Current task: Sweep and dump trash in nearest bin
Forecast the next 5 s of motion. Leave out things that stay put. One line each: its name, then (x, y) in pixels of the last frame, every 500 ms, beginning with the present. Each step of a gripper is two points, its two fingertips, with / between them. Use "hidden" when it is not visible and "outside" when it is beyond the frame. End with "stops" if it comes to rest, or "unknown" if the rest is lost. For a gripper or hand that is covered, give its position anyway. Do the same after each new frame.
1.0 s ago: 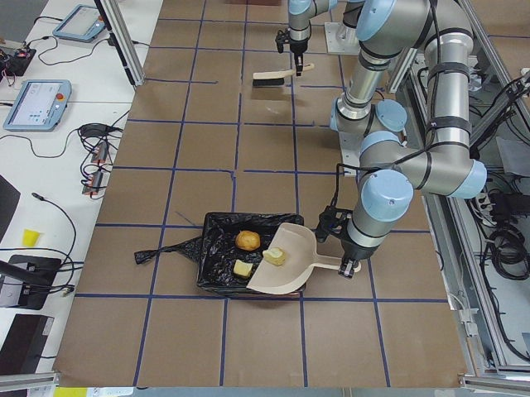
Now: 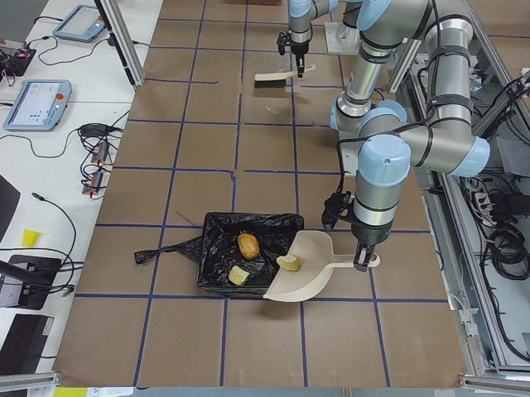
beige dustpan: (308, 267) (307, 266) (305, 265) (297, 260) (279, 241) (251, 208) (222, 174) (209, 148) (197, 123) (197, 102) (197, 82)
pale yellow food scrap: (288, 262) (280, 251) (272, 239) stops
robot's left gripper: (361, 269)/(365, 259) (360, 264)/(364, 254) (353, 261)/(357, 251) (349, 256)/(354, 247) (334, 245)/(339, 236) (300, 211)/(305, 203) (263, 179)/(270, 173) (242, 148)/(248, 143) (232, 127)/(237, 121) (227, 103)/(231, 97) (228, 79)/(231, 74)
robot's right gripper: (299, 79)/(298, 75) (299, 80)/(297, 72) (295, 78)/(293, 66) (282, 68)/(281, 56) (256, 42)/(259, 31) (237, 4)/outside outside stops

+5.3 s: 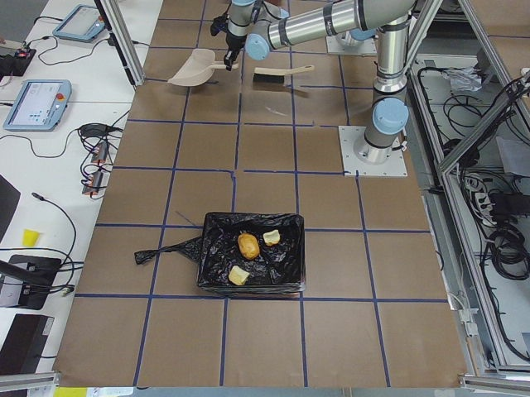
beige dustpan: (197, 69) (201, 71) (206, 73) (209, 75) stops
robot's left gripper: (228, 71)/(231, 66) (232, 66)/(235, 61) (236, 69)/(238, 64) (240, 76)/(242, 71) (237, 76)/(243, 66) (231, 76)/(237, 63) (235, 72)/(240, 57) (248, 65)/(253, 51) stops

